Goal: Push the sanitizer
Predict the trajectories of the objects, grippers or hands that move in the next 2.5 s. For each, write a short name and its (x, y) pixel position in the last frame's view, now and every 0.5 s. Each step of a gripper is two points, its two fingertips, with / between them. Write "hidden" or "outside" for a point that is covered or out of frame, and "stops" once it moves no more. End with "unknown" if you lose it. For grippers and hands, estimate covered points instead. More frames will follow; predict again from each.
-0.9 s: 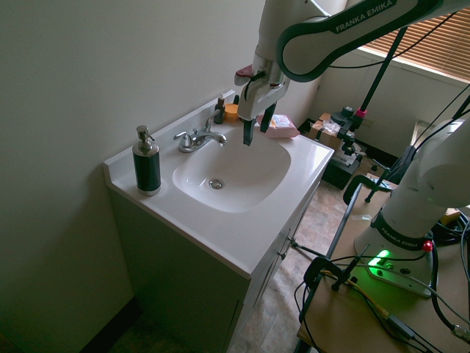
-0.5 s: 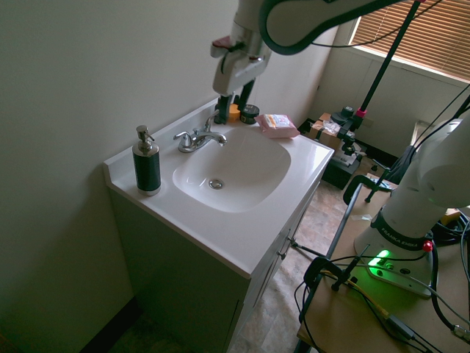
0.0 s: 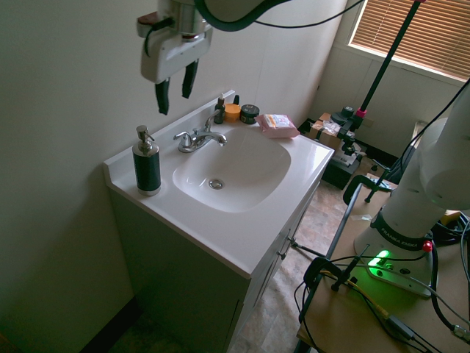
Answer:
robot gripper: (164, 114)/(186, 98) (125, 116)/(142, 103) (130, 122)/(139, 115) (139, 130)/(143, 127) (143, 132)/(145, 130) (144, 132)/(145, 130)

